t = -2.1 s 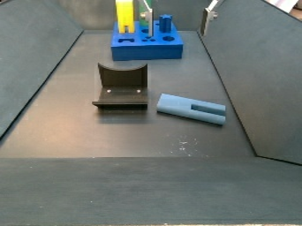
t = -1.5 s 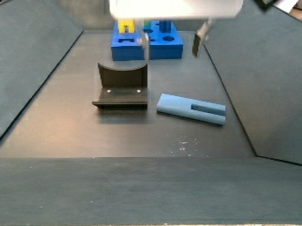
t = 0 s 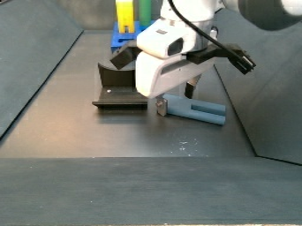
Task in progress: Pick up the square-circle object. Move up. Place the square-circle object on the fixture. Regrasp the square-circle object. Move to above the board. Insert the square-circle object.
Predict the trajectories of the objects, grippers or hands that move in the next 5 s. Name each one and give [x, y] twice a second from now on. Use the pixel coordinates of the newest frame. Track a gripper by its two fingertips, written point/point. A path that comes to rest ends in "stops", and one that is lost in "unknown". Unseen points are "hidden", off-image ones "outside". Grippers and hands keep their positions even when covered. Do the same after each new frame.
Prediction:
light blue square-circle peg: [191, 109] [189, 110] [188, 111] [189, 111] [189, 108] [193, 89] [196, 70] [199, 50] [186, 40] [160, 40] [139, 39]
gripper: [164, 112]/[186, 98] [166, 114]/[188, 100] [172, 110]/[182, 103] [173, 111]/[183, 105] [172, 109]/[182, 102] [174, 93]/[185, 87] [175, 75]/[186, 69] [179, 48]/[191, 44] [166, 39]/[181, 36] [145, 39]/[162, 38] [128, 39]/[145, 40]

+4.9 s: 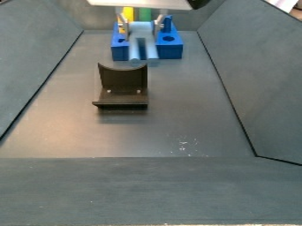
light blue square-circle peg: [143, 42] [123, 30] [124, 24] [125, 24] [126, 31] [125, 51] [124, 72] stops
gripper: [132, 39]/[148, 40] [115, 28]/[132, 29] [115, 17]/[132, 17] [116, 14]/[133, 14] [116, 13]/[133, 13] [117, 40]/[133, 40] [112, 58]/[139, 58] [105, 39]/[140, 40] [102, 14]/[140, 14] [123, 15]/[161, 15] [147, 17]/[185, 18]

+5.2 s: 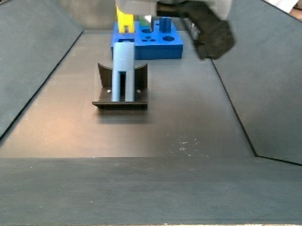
gripper: [153, 27]/[188, 30] [155, 46]/[185, 52] [157, 49]/[182, 55] [159, 52]/[178, 55] [162, 54]/[173, 50] [167, 58]/[170, 45] [169, 58]/[170, 45] [168, 58]/[172, 44] [156, 57]/[157, 44] [143, 58]/[142, 44] [134, 58]/[130, 44]

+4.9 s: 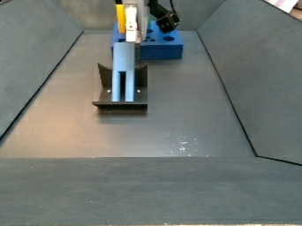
light blue square-circle peg: [124, 72] [123, 65] [123, 58] [119, 35] [126, 10] hidden hidden hidden hidden hidden hidden
gripper: [136, 58]/[132, 44] [127, 58]/[122, 44] [124, 45]/[123, 39] [121, 20]/[121, 10] outside outside outside outside outside outside outside

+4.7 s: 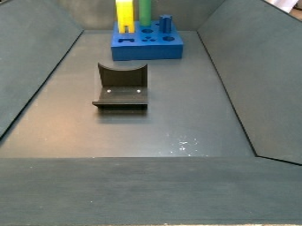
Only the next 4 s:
light blue square-circle peg: hidden hidden [166, 0] [165, 1] [161, 1] [160, 4] stops

